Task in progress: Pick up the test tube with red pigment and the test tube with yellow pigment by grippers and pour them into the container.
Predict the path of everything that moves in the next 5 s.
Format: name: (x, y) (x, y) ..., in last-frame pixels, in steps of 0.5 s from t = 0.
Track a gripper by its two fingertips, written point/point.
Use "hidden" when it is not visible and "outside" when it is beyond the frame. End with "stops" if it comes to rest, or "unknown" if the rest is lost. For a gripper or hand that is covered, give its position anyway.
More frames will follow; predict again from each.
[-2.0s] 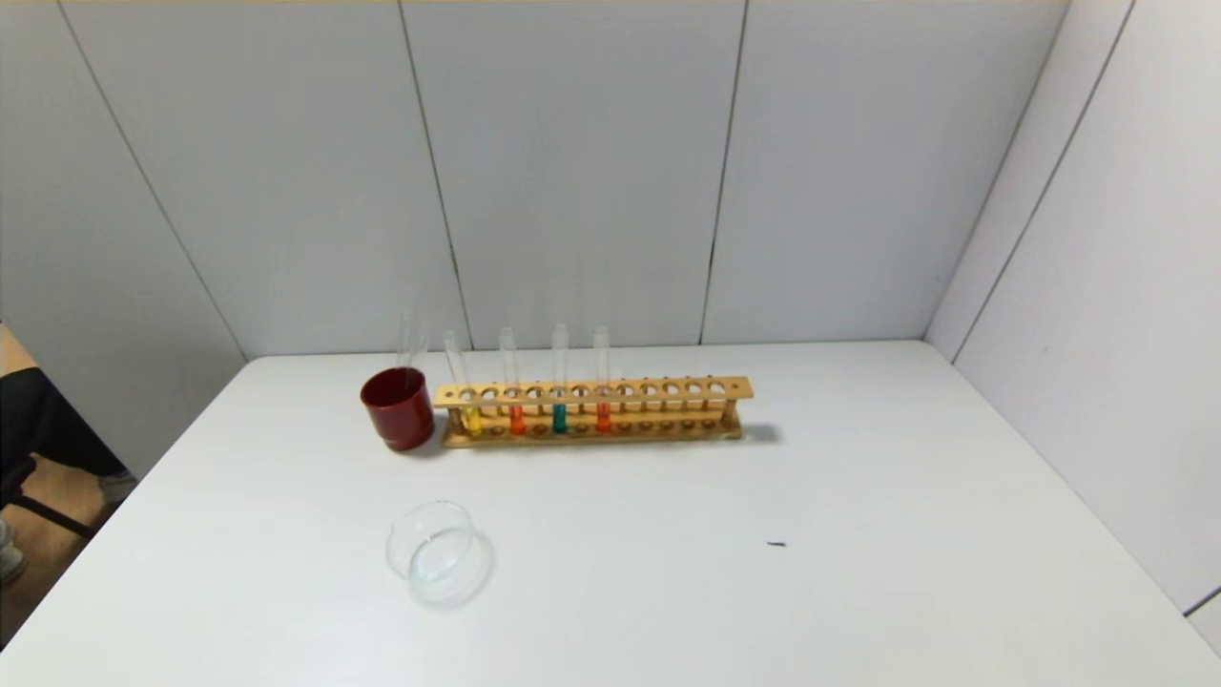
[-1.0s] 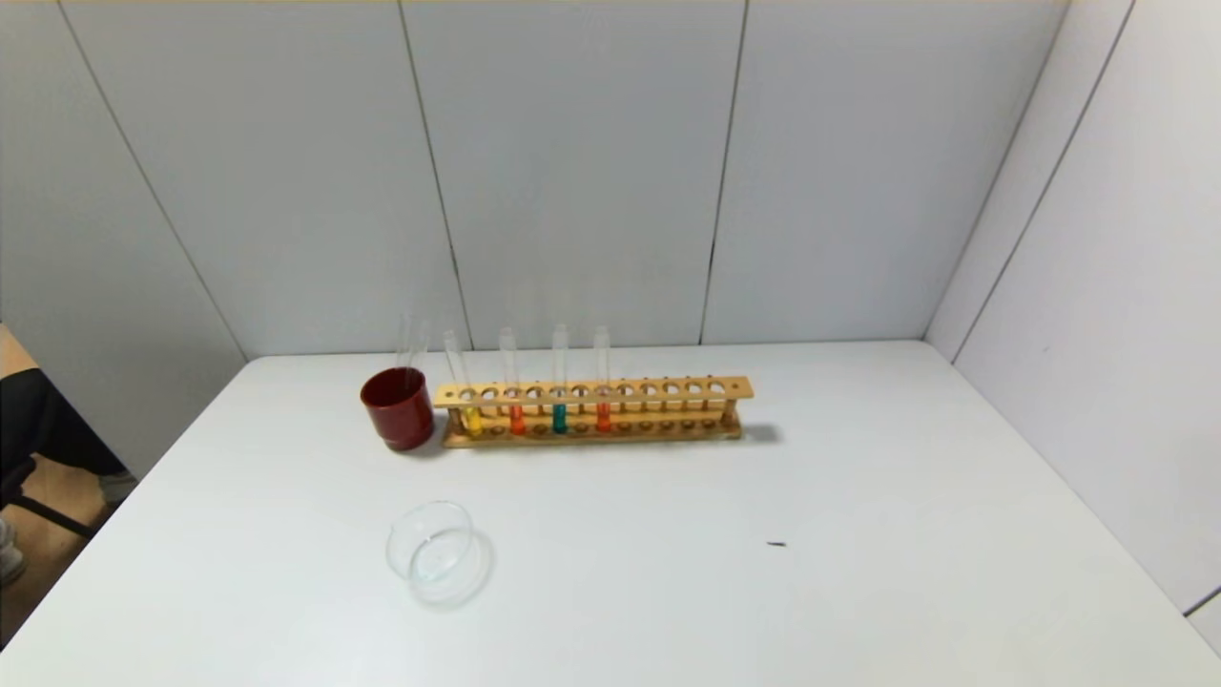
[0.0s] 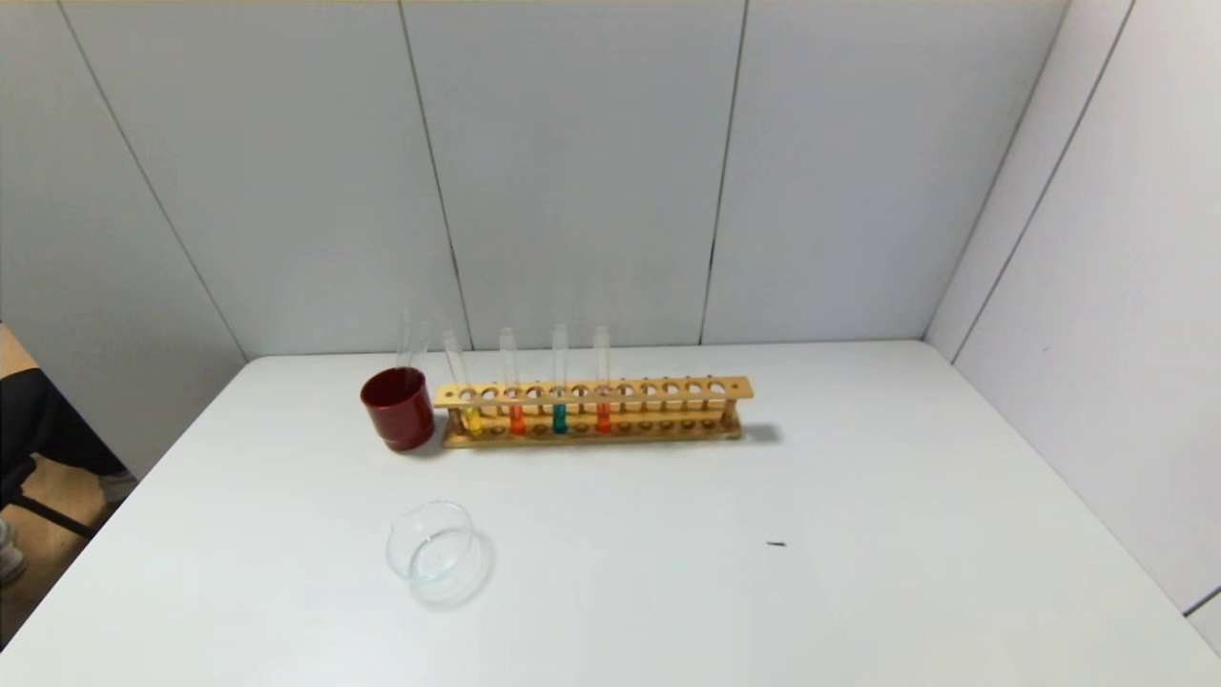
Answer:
test tube with yellow pigment: (462, 384) (462, 384) (462, 384) (462, 384) (462, 384) (462, 384) (462, 384) (461, 381) (448, 352) (403, 310) (326, 374)
robot's left gripper: outside outside/(77, 337) (244, 262)/(342, 268) (355, 325)/(434, 332) (399, 348)/(471, 356) (423, 349)/(490, 351) (433, 351)/(490, 353) (463, 351)/(475, 352) (451, 327)/(463, 328) (398, 246)/(412, 247) (321, 285)/(338, 287)

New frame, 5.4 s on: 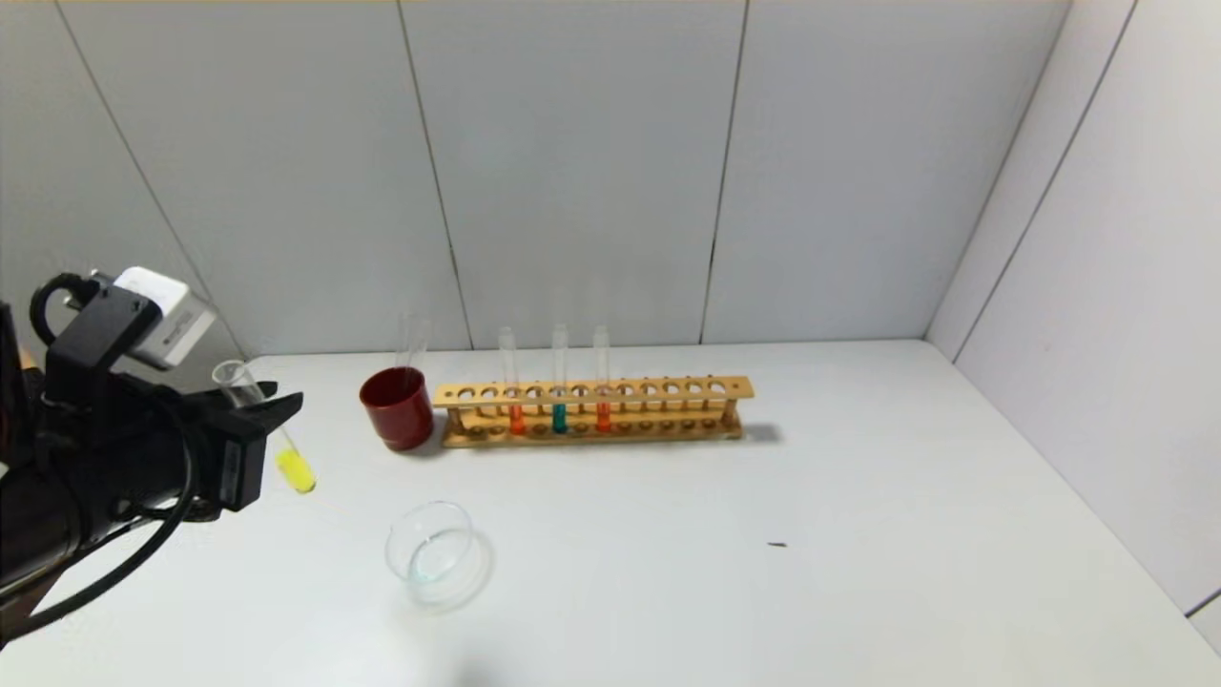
test tube with yellow pigment: (265, 426) hidden hidden hidden hidden (332, 454) (339, 446) (348, 437) (364, 426) (378, 414) (386, 413)
robot's left gripper: (273, 381)/(291, 388) (257, 395)/(274, 407) (278, 431)/(290, 446) (292, 442)/(302, 458) (309, 431)/(316, 447) (334, 426)/(337, 441) (352, 435)/(352, 449) (361, 426)/(361, 440) (389, 424)/(388, 437) (405, 405)/(404, 417) (410, 416)/(408, 428)

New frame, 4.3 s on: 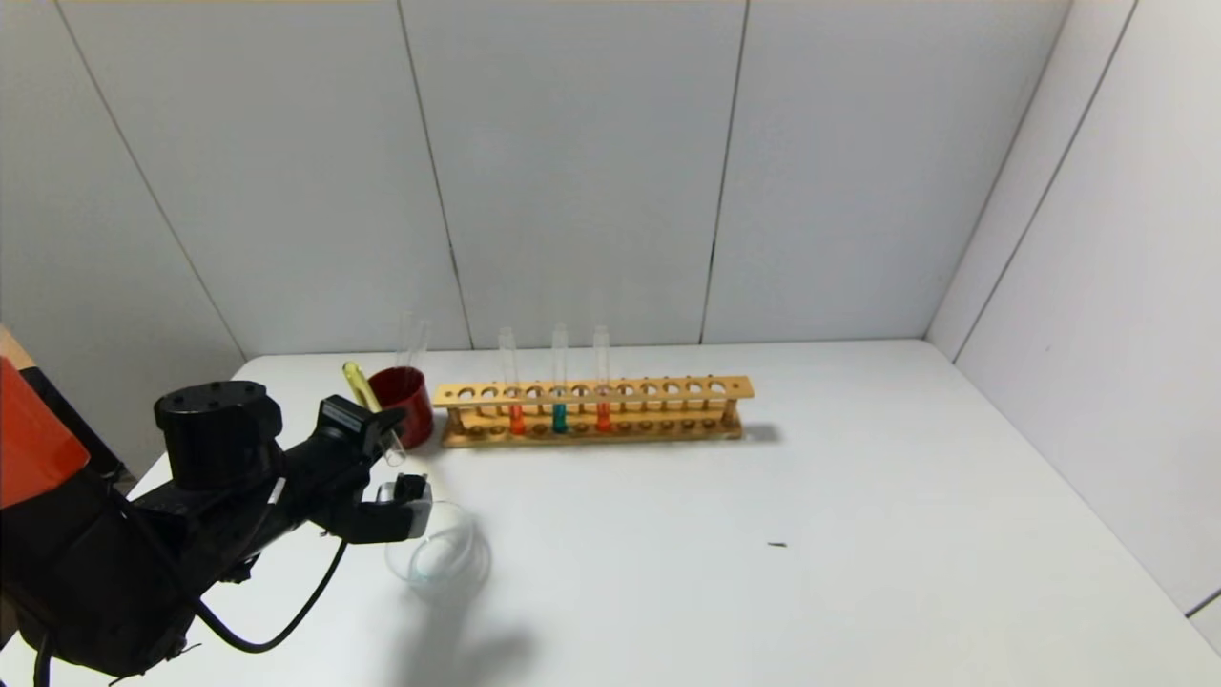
test tube with yellow pigment: (374, 414) (385, 412) (386, 414) (387, 416) (385, 414) (382, 411) (382, 409) (383, 408) (384, 406) (315, 364) hidden
robot's left gripper: (400, 414)/(398, 427) (411, 410)/(409, 421) (410, 416)/(408, 427) (410, 420)/(407, 431) (407, 418)/(403, 429) (407, 416)/(403, 426) (408, 416)/(404, 426) (408, 414)/(404, 424) (408, 414)/(404, 423) (369, 372)/(368, 383) (224, 293)/(237, 306)

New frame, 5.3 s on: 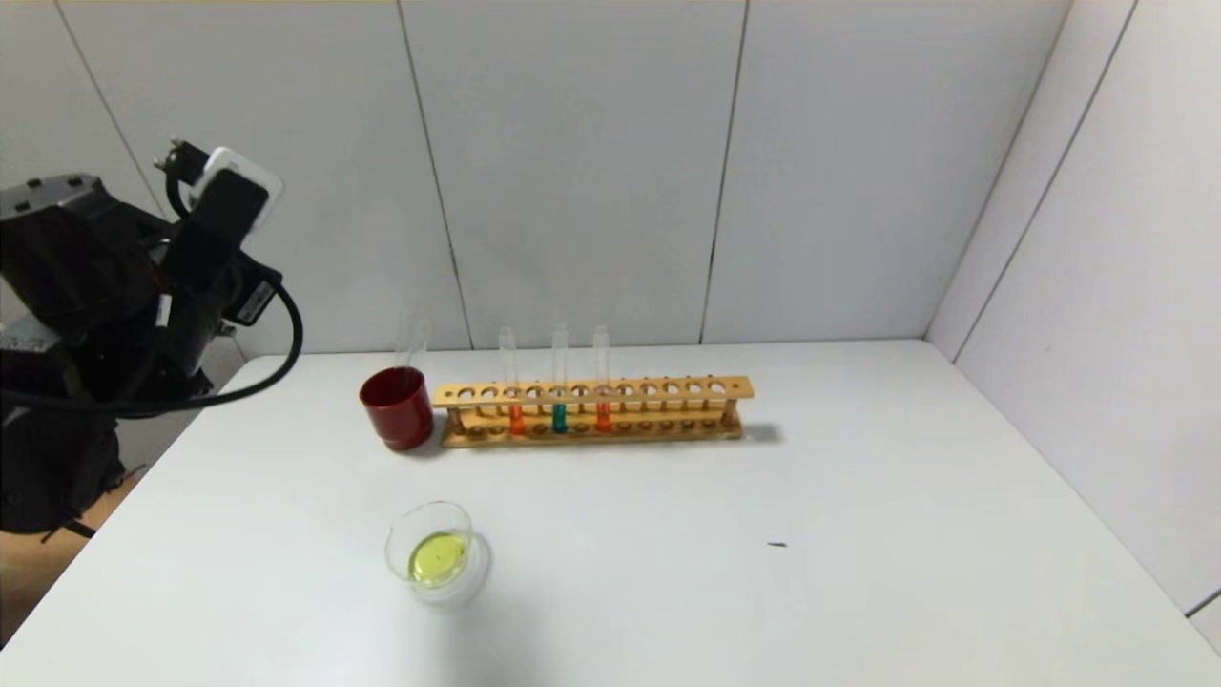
test tube with yellow pigment: hidden (262, 281) (305, 265) (338, 304) (363, 337) (377, 368) (376, 384) (372, 391) (372, 391) hidden hidden
robot's left gripper: (207, 223)/(227, 232) (254, 247)/(272, 250) (296, 232)/(312, 233) (328, 272)/(343, 273) (355, 301)/(369, 301) (368, 320)/(381, 320) (351, 325)/(398, 325) (314, 288)/(399, 292) (360, 296)/(456, 317) (392, 349)/(483, 378) (438, 351)/(521, 362)

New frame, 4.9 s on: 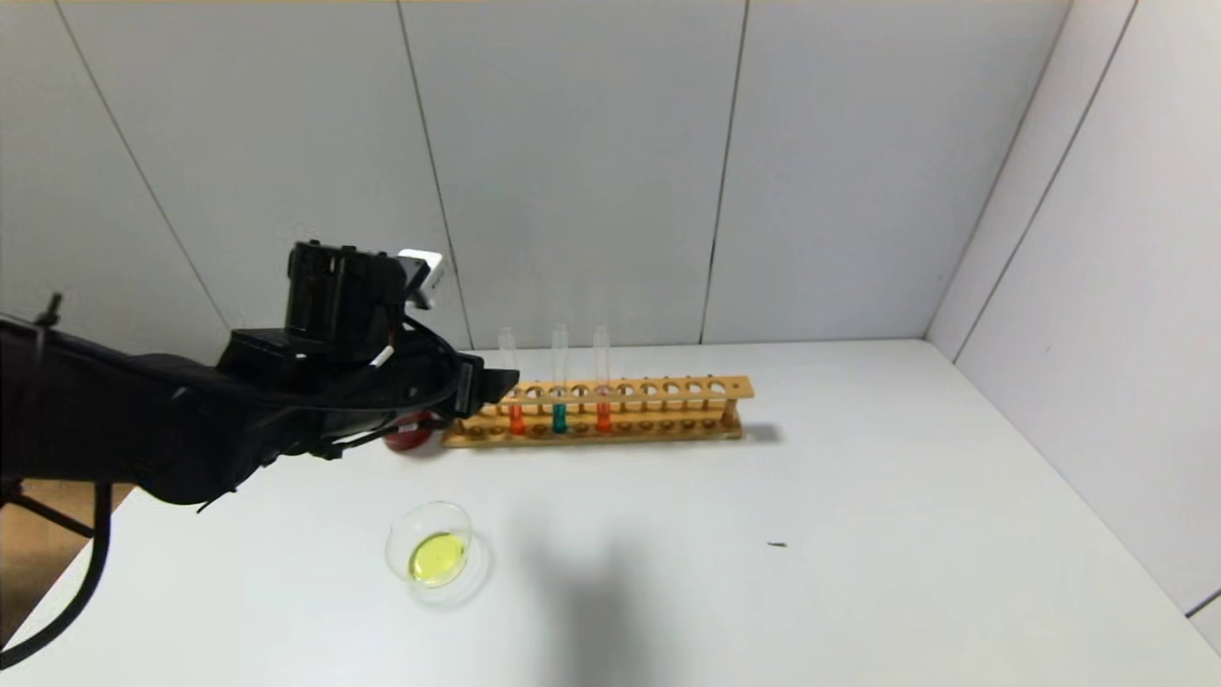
test tube with red pigment: (513, 382) (513, 382) (513, 382) (512, 379) (490, 340) (468, 301) (438, 272) (362, 307) (354, 369) (352, 428) (346, 439)
robot's left gripper: (426, 348)/(512, 365) (460, 343)/(536, 348) (472, 338)/(539, 342) (507, 345)/(523, 346) (512, 343)/(524, 345) (494, 279)/(506, 282) (447, 227)/(462, 230) (359, 267)/(375, 275) (367, 317)/(377, 331) (374, 408)/(379, 424) (372, 431)/(374, 447)

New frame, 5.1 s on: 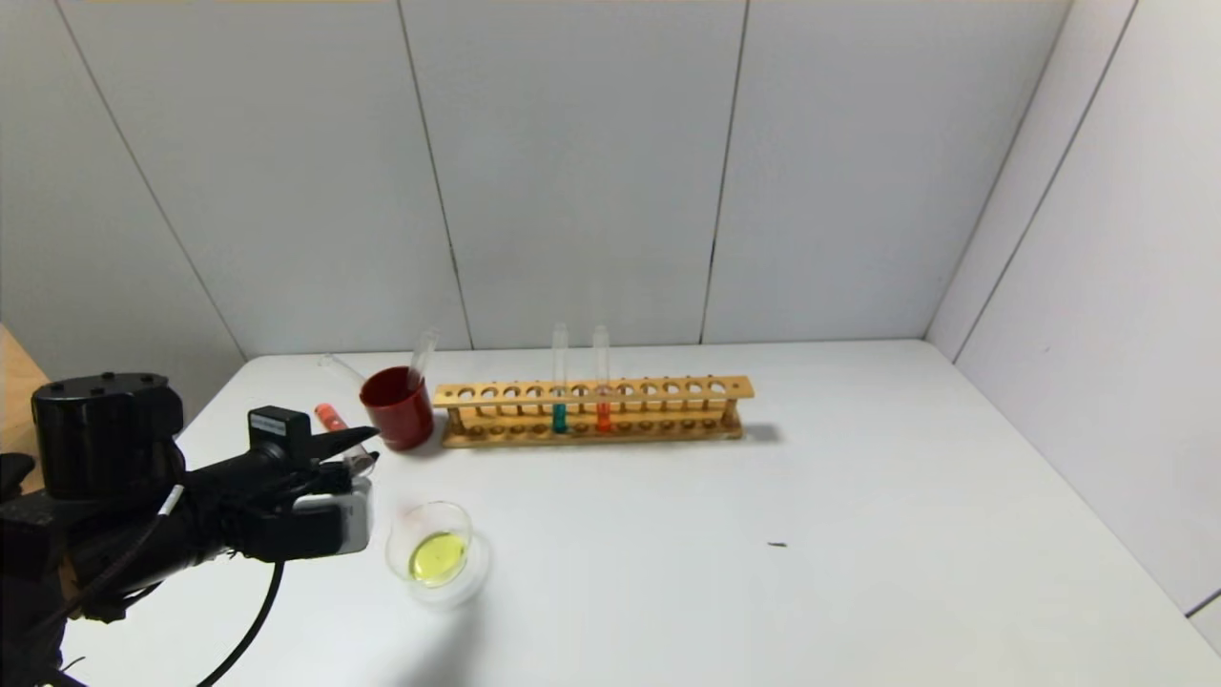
test tube with red pigment: (345, 439) (356, 430) (363, 424) (372, 420) (384, 421) (389, 416) (391, 409) (396, 400) (403, 391) (408, 380) (404, 361)
robot's left gripper: (370, 432)/(371, 447) (379, 434)/(378, 448) (389, 429)/(386, 442) (396, 426)/(392, 439) (410, 434)/(405, 445) (407, 426)/(402, 436) (409, 424)/(403, 434) (420, 427)/(414, 435) (427, 413)/(420, 420) (426, 403)/(419, 410) (424, 378)/(417, 383)

